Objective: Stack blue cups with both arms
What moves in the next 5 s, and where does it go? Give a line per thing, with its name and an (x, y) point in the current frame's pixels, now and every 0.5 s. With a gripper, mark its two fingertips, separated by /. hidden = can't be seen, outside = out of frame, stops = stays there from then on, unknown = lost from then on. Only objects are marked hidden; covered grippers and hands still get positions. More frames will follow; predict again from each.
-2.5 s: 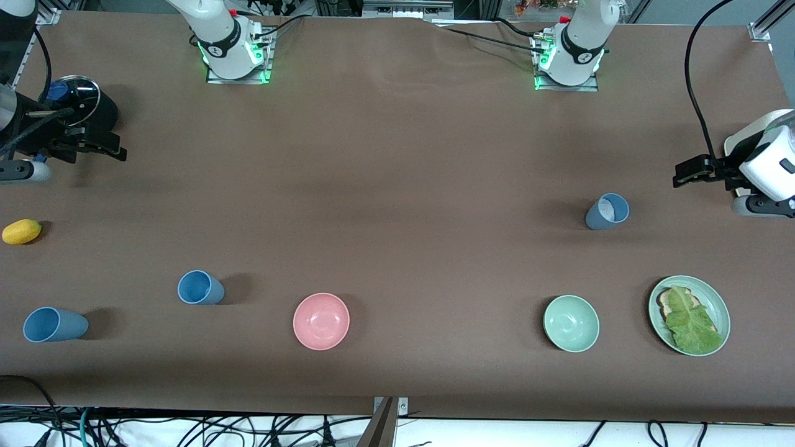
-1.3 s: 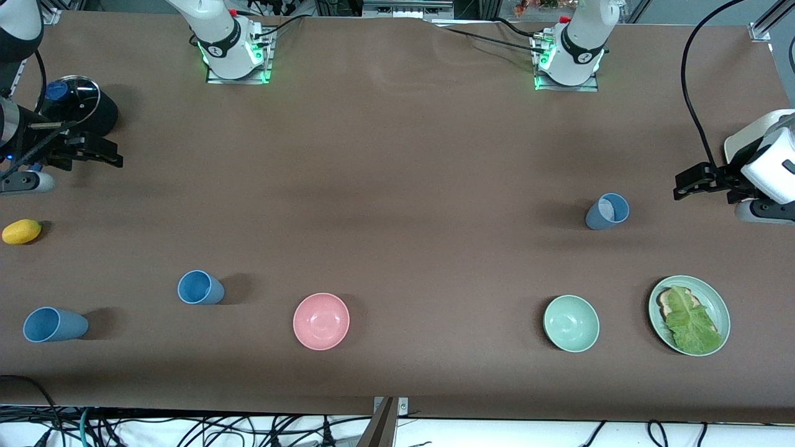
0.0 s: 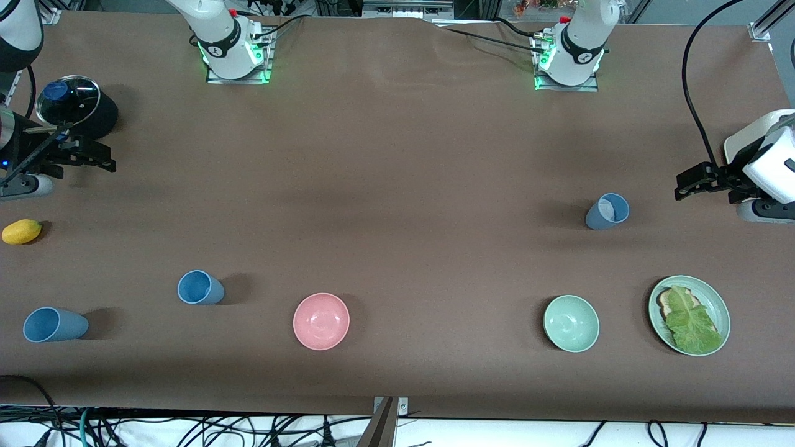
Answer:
robot's left gripper: (678, 195)/(728, 198) (679, 195)/(729, 198) (678, 195)/(729, 198) (677, 194)/(727, 198) (674, 194)/(724, 198) (669, 198)/(718, 202) (653, 207)/(698, 211) (629, 225)/(669, 228) (619, 221)/(655, 224) (625, 204)/(660, 207) (619, 201)/(652, 204)
robot's right gripper: (63, 173)/(111, 168) (61, 173)/(110, 168) (61, 173)/(110, 168) (66, 179)/(114, 174) (72, 192)/(119, 187) (79, 183)/(124, 177) (77, 173)/(123, 169) (91, 208)/(134, 204) (119, 259)/(158, 256) (137, 275)/(174, 273) (151, 283)/(185, 282)

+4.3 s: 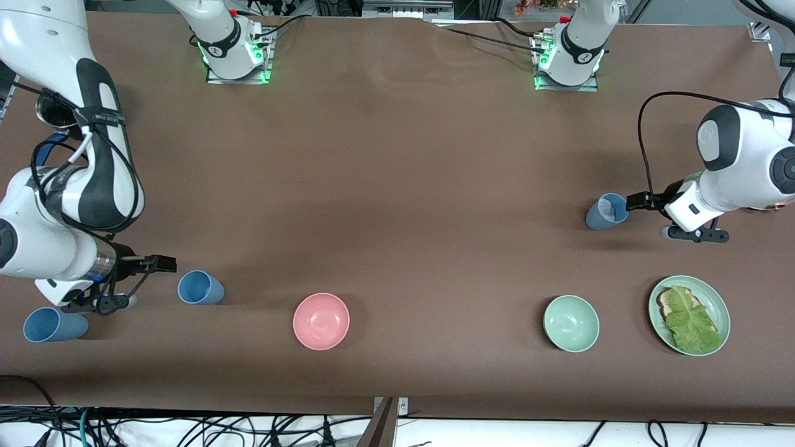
blue cup: (200, 288) (200, 288) (200, 288) (201, 288) (202, 287) (205, 285) (205, 284) (205, 284) (209, 284) (214, 282) (221, 265)
pale blue cup: (607, 211) (607, 211) (607, 211) (607, 214) (607, 217) (578, 219) (528, 216) (460, 213) (431, 212) (419, 212) (417, 214)
robot's left gripper: (629, 207)/(664, 210) (620, 201)/(654, 204) (615, 203)/(647, 206) (618, 204)/(634, 206) (628, 211)/(628, 211) (596, 215)/(596, 215) (539, 209)/(540, 209) (471, 206)/(471, 206) (434, 203)/(435, 202) (431, 206)/(431, 205) (425, 214)/(436, 210)
robot's right gripper: (135, 271)/(172, 269) (148, 279)/(183, 277) (155, 288)/(188, 287) (168, 288)/(187, 288) (178, 286)/(187, 286) (186, 285)/(188, 285) (186, 285)/(188, 285) (186, 284)/(188, 284) (192, 284)/(194, 284) (195, 281)/(197, 281) (201, 264)/(203, 264)

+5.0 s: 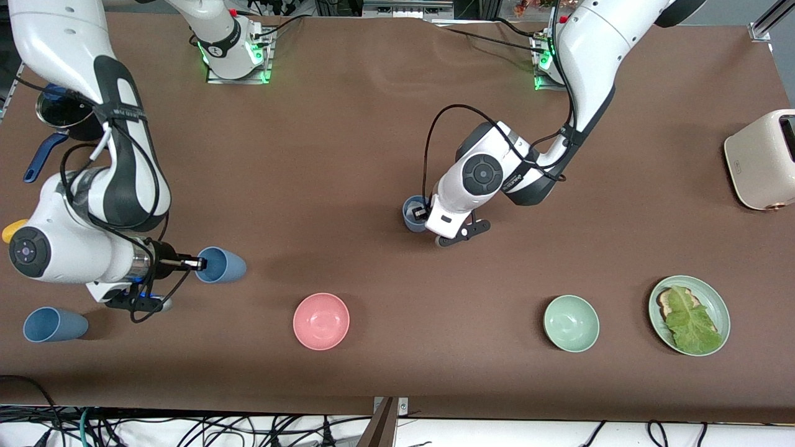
blue cup: (221, 264) (257, 242) (344, 214) (399, 201) (412, 203) (417, 208) stops
robot's left gripper: (425, 215)/(436, 210) (422, 225)/(454, 212) (440, 229)/(473, 214) (501, 236)/(535, 227) (598, 247)/(633, 241) (635, 247)/(672, 243) (637, 244)/(675, 240) (640, 238)/(679, 235) (653, 215)/(696, 214) (668, 176)/(717, 177) (673, 168)/(720, 169)
robot's right gripper: (201, 263)/(203, 264) (236, 240)/(237, 240) (325, 210)/(327, 210) (386, 192)/(387, 193) (397, 190)/(399, 191) (403, 197)/(405, 199) (406, 193)/(408, 194) (404, 193)/(406, 194) (402, 193)/(404, 194) (389, 187)/(411, 203) (333, 198)/(363, 214)

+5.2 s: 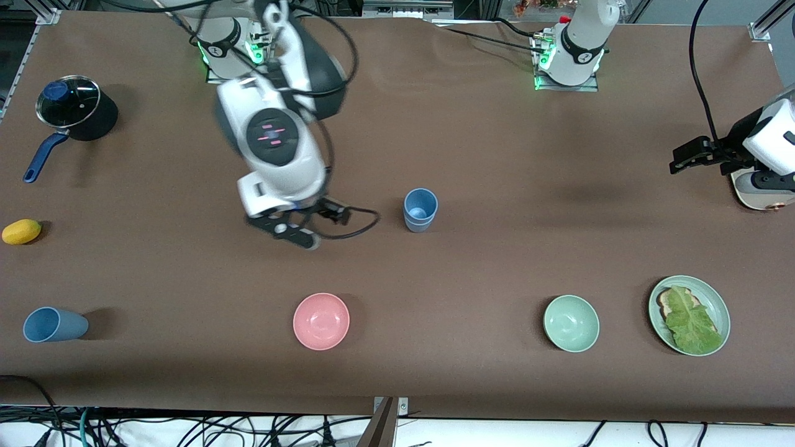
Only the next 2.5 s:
robot's left gripper: (673, 168)/(720, 170) (671, 169)/(719, 170) (677, 169)/(725, 170) (679, 169)/(727, 171) (681, 169)/(730, 171) (696, 170)/(746, 170)
robot's right gripper: (299, 204)/(335, 220) (179, 204)/(222, 214) (116, 180)/(162, 185) (99, 168)/(143, 172) (95, 172)/(141, 175) (78, 172)/(125, 176)

